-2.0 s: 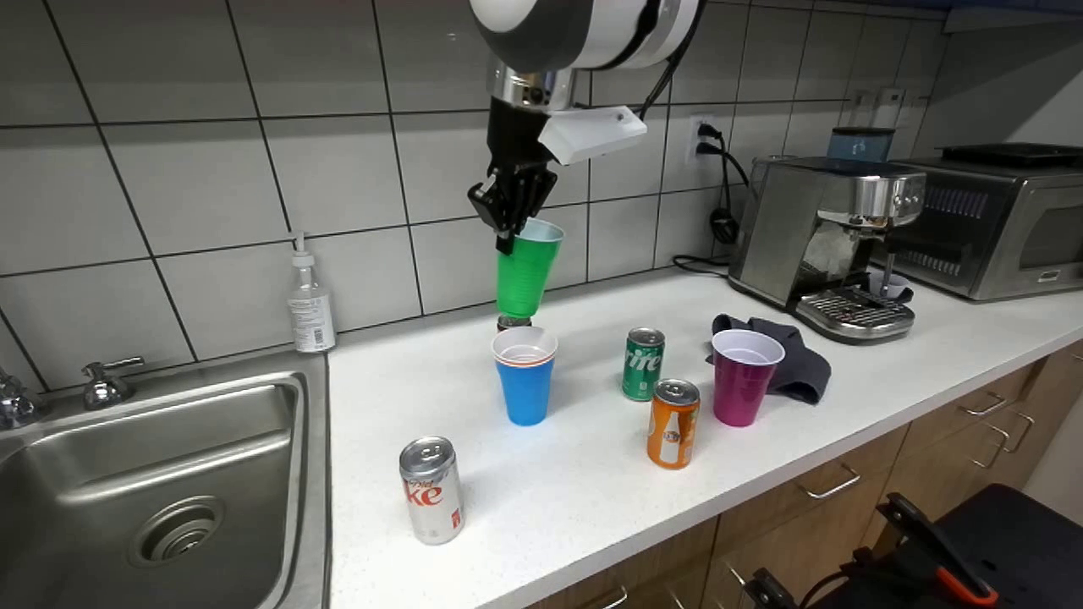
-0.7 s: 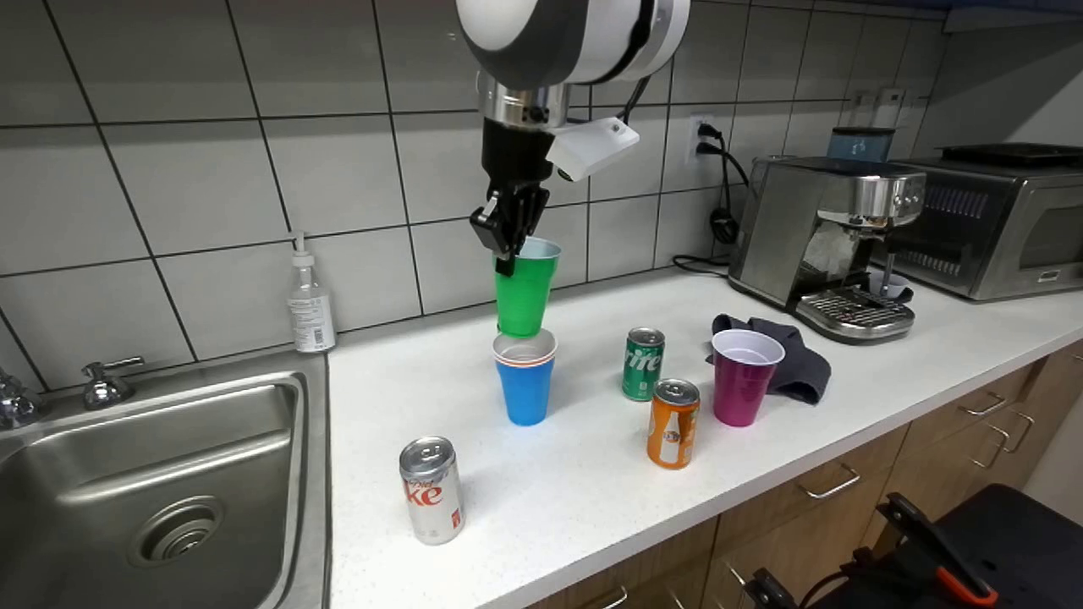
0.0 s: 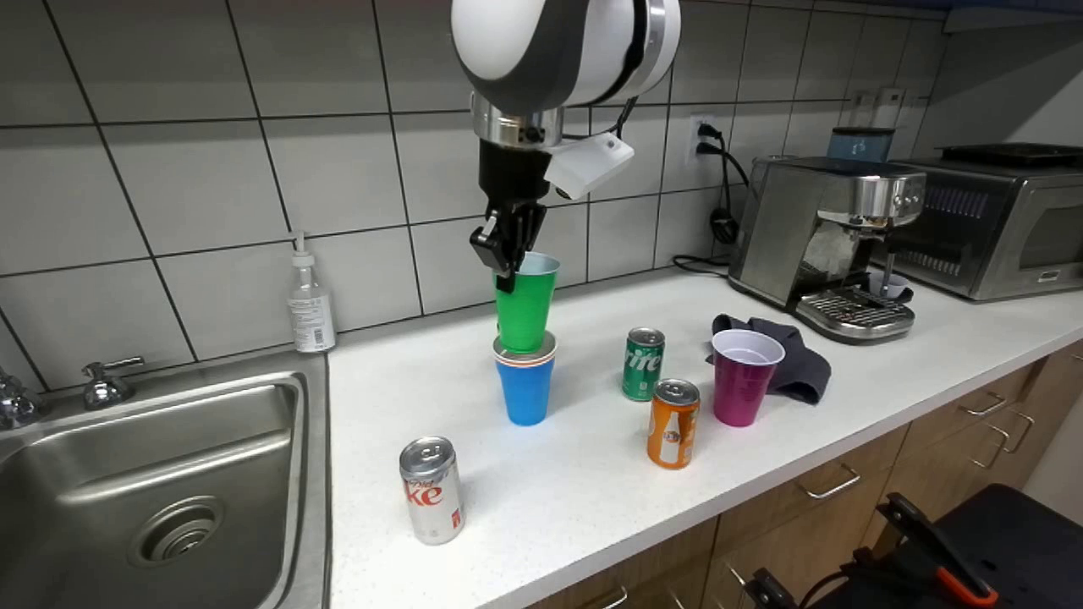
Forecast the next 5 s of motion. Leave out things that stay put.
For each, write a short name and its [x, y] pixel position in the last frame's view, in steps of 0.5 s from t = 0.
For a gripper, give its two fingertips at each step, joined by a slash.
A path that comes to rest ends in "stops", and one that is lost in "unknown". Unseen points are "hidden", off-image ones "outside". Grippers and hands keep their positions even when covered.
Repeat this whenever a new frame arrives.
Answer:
green plastic cup: [526, 303] [526, 312] [526, 321] [526, 333] [526, 343] [526, 354] [526, 366] stops
gripper: [507, 287]/[505, 289] [510, 298]/[509, 299] [510, 307]/[509, 309] [509, 320]/[508, 323] [509, 335]/[507, 337] [509, 341]/[505, 348] [514, 326]/[496, 356] [514, 303]/[481, 336] [526, 284]/[486, 307] [550, 268]/[508, 287] [580, 261]/[540, 280]

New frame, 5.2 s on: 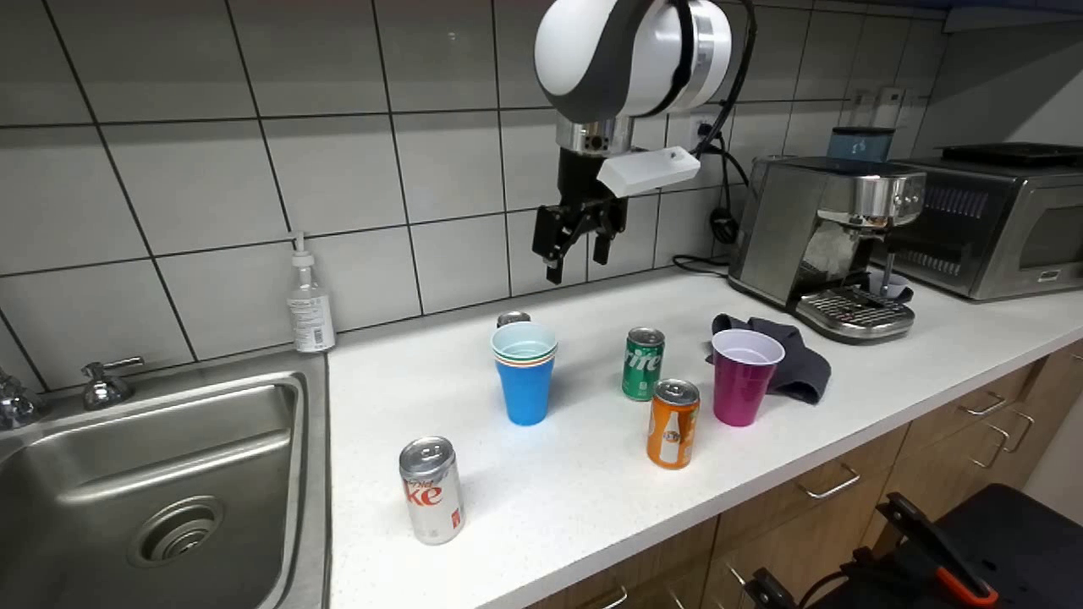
gripper: [596, 262]/[557, 282] [627, 265]/[585, 284] [653, 263]/[607, 281] [676, 268]/[629, 285] [692, 278]/[644, 296] [704, 292]/[654, 310] [716, 296]/[664, 313] [732, 305]/[679, 322] [739, 316]/[684, 333] [741, 326]/[686, 342] [739, 338]/[684, 353]

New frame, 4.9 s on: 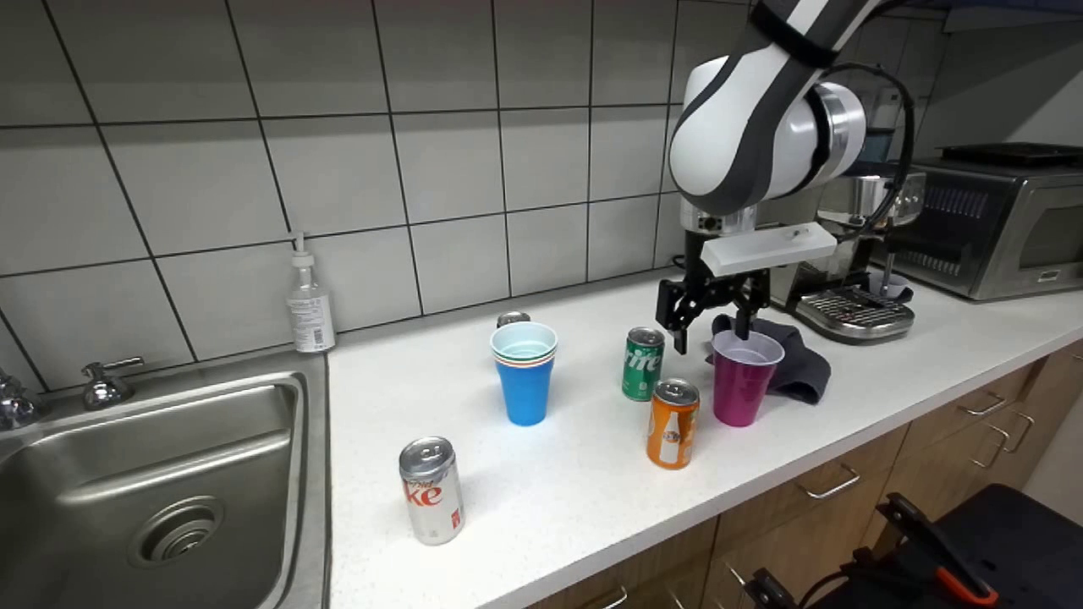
purple plastic cup: [743, 376] [743, 376] [743, 376] [743, 375] [741, 373] [736, 365] [728, 349] [718, 329] [704, 305] [687, 287] [664, 276]
gripper: [738, 336]/[684, 352] [742, 349]/[687, 363] [743, 356]/[689, 370] [727, 367]/[703, 373] [716, 370]/[714, 370] [715, 368]/[714, 368] [706, 349]/[705, 350] [695, 319]/[694, 320] [682, 297]/[681, 297] [665, 282]/[663, 282] [642, 270]/[640, 270]

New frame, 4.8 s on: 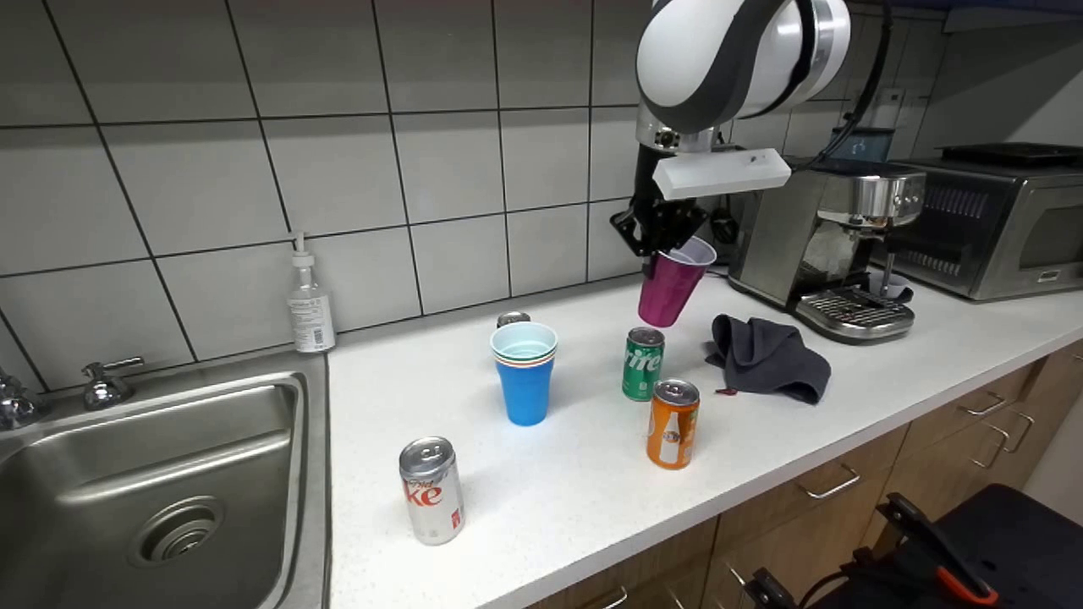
purple plastic cup: [674, 281] [650, 270] [618, 263] [587, 257] [561, 262] [540, 270] [533, 274] [525, 283] [520, 287] [518, 292] [524, 303]
gripper: [651, 275]/[649, 275] [627, 263]/[625, 264] [590, 254]/[589, 255] [567, 249]/[566, 250] [545, 250]/[544, 250] [527, 261]/[526, 262] [524, 266]/[524, 267] [520, 277]/[520, 278] [513, 281]/[513, 281] [517, 291]/[517, 292] [524, 303]/[524, 304]

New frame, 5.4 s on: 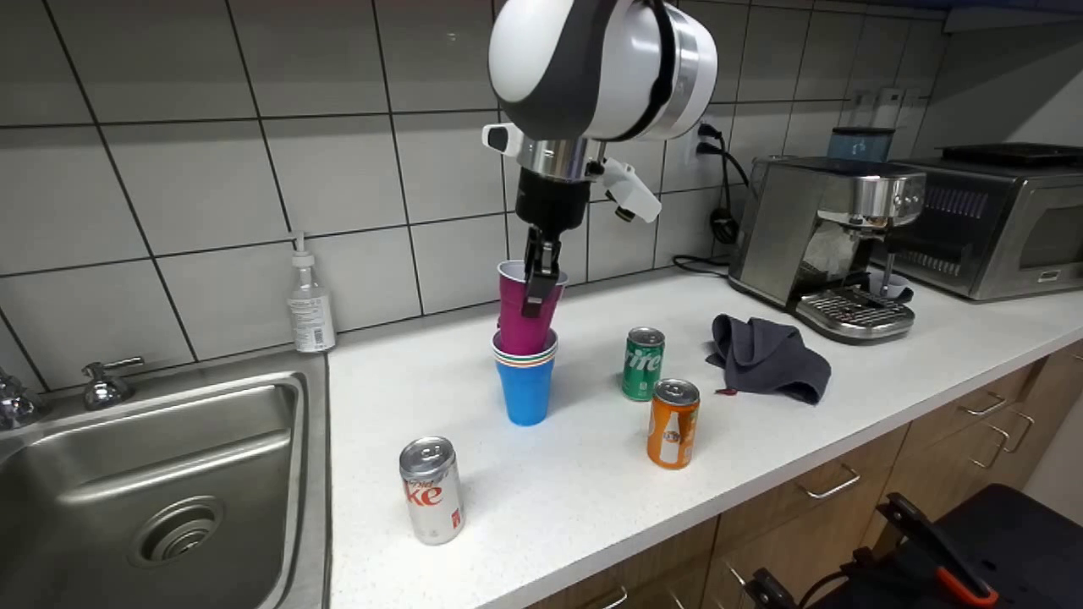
purple plastic cup: [528, 311] [533, 320] [533, 328] [531, 333] [528, 338] [526, 342] [527, 343] [528, 343] [527, 356] [526, 366] [526, 367]
gripper: [530, 313]/[530, 314] [537, 324]/[537, 326] [536, 333]/[537, 334] [535, 337]/[536, 339] [534, 344]/[534, 346] [535, 347]/[536, 349] [536, 347]/[537, 348] [537, 352]/[538, 353] [532, 342]/[538, 357] [524, 320]/[540, 360] [521, 304]/[529, 347]

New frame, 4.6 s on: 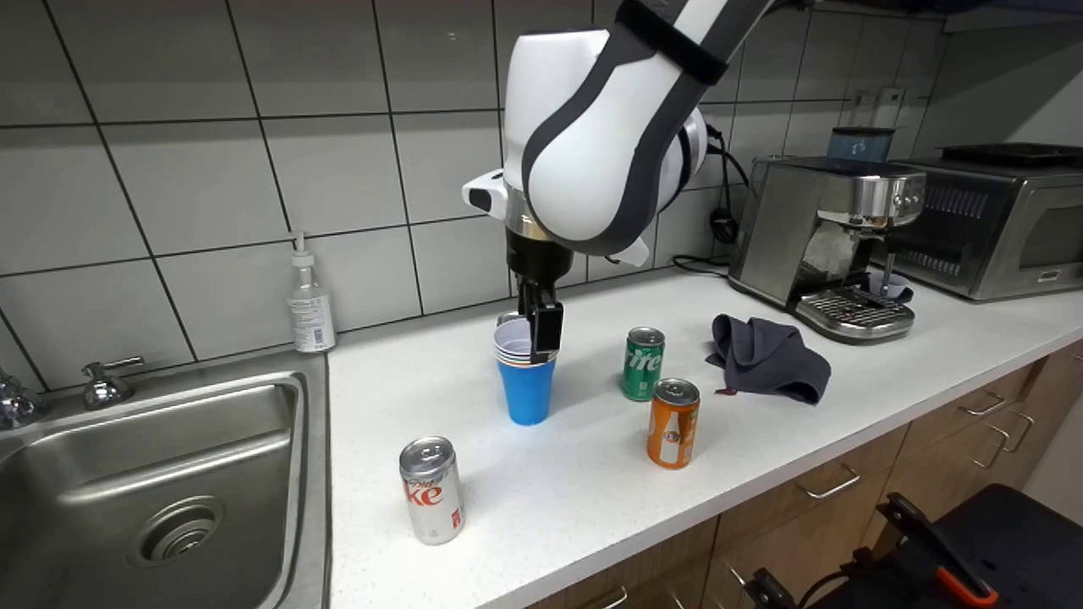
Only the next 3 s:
gripper: [523, 315]/[539, 359] [522, 300]/[528, 341] [540, 279]/[535, 312] [560, 270]/[547, 299] [585, 275]/[559, 302] [611, 273]/[577, 297] [627, 275]/[591, 298]

